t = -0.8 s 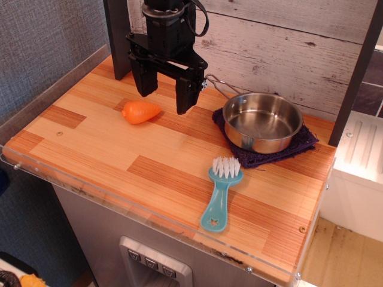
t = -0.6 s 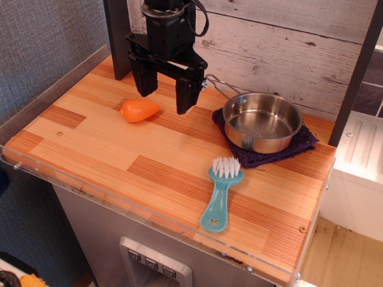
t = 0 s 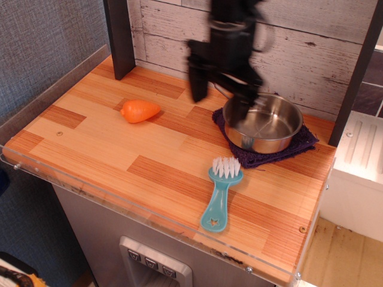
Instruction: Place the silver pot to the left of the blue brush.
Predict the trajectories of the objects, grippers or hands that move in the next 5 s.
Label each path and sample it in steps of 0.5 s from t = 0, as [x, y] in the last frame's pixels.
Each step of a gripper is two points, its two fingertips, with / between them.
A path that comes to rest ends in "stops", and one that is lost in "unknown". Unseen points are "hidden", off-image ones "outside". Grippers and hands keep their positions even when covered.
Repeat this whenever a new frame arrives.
silver pot: [262, 122] [262, 122] [262, 122] [260, 122] [259, 121] [251, 108] [238, 89] [180, 63] [101, 59] [105, 104] [136, 137]
black robot gripper: [198, 100]/[235, 125] [248, 114]/[286, 139] [269, 124]/[304, 141] [284, 130]/[301, 138] [287, 132]/[297, 138] [273, 110]/[283, 114] [252, 72]/[259, 73] [186, 36]/[192, 36] [101, 30]/[107, 29] [71, 71]/[78, 71] [77, 100]/[85, 101]

